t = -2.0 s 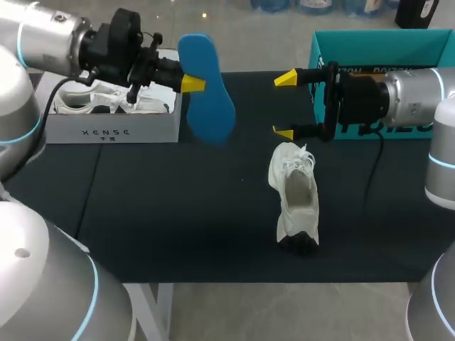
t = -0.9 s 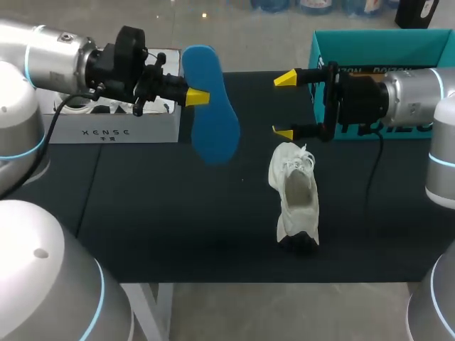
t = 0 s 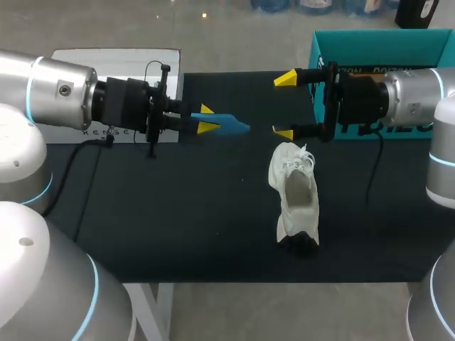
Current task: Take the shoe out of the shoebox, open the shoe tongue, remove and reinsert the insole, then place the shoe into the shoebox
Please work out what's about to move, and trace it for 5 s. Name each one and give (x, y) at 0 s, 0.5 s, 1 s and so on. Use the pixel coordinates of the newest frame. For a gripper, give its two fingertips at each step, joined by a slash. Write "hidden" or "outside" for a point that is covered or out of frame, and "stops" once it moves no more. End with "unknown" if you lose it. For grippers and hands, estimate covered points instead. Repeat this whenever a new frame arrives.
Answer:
blue and black insole: (221, 124) (241, 116) (262, 114) (269, 116) (267, 118) (265, 121) (265, 122) (265, 123) (264, 124) (265, 125) (266, 129)
robot's left gripper: (218, 125)/(217, 127) (236, 113)/(235, 115) (263, 115)/(263, 117) (270, 116)/(269, 118) (267, 131)/(266, 133) (249, 132)/(235, 162) (231, 92)/(201, 131) (238, 92)/(200, 123) (241, 92)/(201, 119) (238, 63)/(191, 84) (256, 50)/(207, 62)
robot's right gripper: (274, 86)/(273, 128) (274, 86)/(273, 128) (274, 86)/(273, 128) (274, 94)/(273, 121) (272, 107)/(272, 110) stops

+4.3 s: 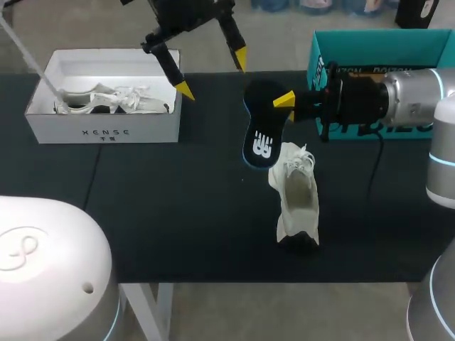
blue and black insole: (264, 124) (265, 127) (266, 131) (266, 136) (266, 146) (265, 151) stops
robot's left gripper: (237, 73)/(193, 98) (247, 53)/(198, 66) (259, 51)/(210, 59) (261, 50)/(212, 57) (261, 50)/(212, 57) (261, 50)/(212, 57) (278, 43)/(229, 54) (231, 68)/(186, 89) (198, 89)/(165, 122) (186, 88)/(171, 131) (182, 91)/(175, 136)
robot's right gripper: (273, 106)/(273, 109) (273, 106)/(273, 109) (273, 107)/(273, 109) (276, 118)/(276, 120) (274, 131)/(274, 133) stops

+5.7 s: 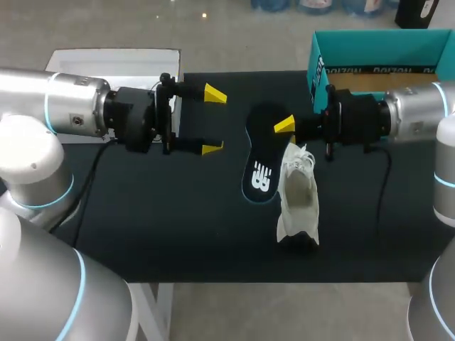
blue and black insole: (265, 152) (265, 152) (265, 152) (265, 151) (264, 149) (253, 154) (249, 158) (245, 161) stops
robot's left gripper: (222, 103)/(219, 143) (251, 114)/(247, 152) (261, 121)/(256, 156) (263, 136)/(262, 147) (263, 141)/(262, 142) (250, 145)/(250, 146) (247, 149)/(247, 151) (242, 152)/(242, 154) stops
robot's right gripper: (274, 132)/(274, 134) (274, 132)/(274, 134) (274, 132)/(274, 134) (274, 132)/(274, 134) (279, 126)/(280, 136) (323, 111)/(335, 136) (328, 113)/(353, 125) (333, 143)/(359, 130) (352, 156)/(359, 132) (339, 151)/(349, 129) (340, 150)/(350, 128)

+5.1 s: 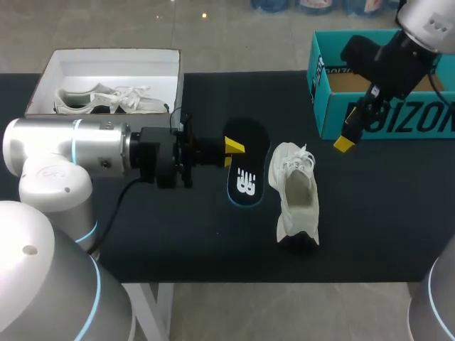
blue and black insole: (247, 161) (247, 161) (247, 161) (247, 161) (247, 161) (247, 171) (247, 196) (259, 211) (284, 208) (299, 204) (299, 202)
robot's left gripper: (243, 153)/(243, 154) (243, 153)/(243, 154) (243, 153)/(243, 154) (243, 153)/(243, 154) (243, 153)/(243, 154) (243, 153)/(243, 155) (243, 186)/(242, 188) (249, 209)/(249, 210) (282, 200)/(281, 201) (300, 199)/(299, 201) (297, 198)/(297, 200)
robot's right gripper: (340, 151)/(350, 128) (339, 151)/(349, 129) (355, 160)/(367, 136) (397, 157)/(407, 132) (422, 155)/(431, 131) stops

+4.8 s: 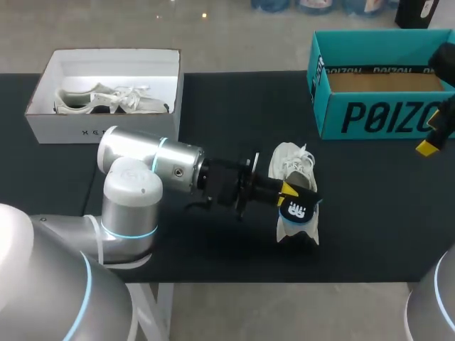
blue and black insole: (299, 203) (300, 200) (300, 197) (298, 196) (296, 195) (295, 191) (294, 188) stops
robot's left gripper: (297, 198)/(297, 200) (298, 196)/(297, 198) (297, 197)/(297, 199) (296, 187)/(293, 193) (300, 180)/(288, 208) (295, 196)/(294, 200) (290, 193)/(289, 194) (295, 197)/(294, 198) (293, 179)/(284, 197) (295, 194)/(292, 199) (291, 188)/(290, 190)

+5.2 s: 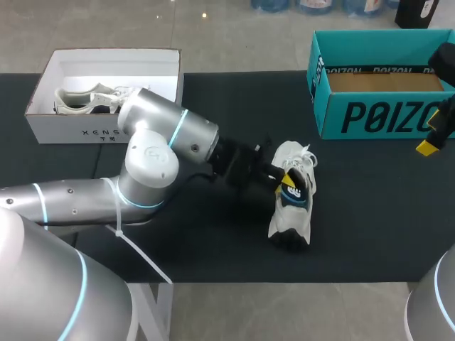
robot's left gripper: (293, 186)/(292, 188) (294, 195)/(291, 200) (293, 188)/(285, 203) (288, 197)/(287, 198) (292, 198)/(291, 199) (290, 195)/(285, 203) (295, 190)/(284, 209) (291, 202)/(290, 203) (288, 190)/(287, 191) (291, 204)/(288, 209) (291, 183)/(270, 209)

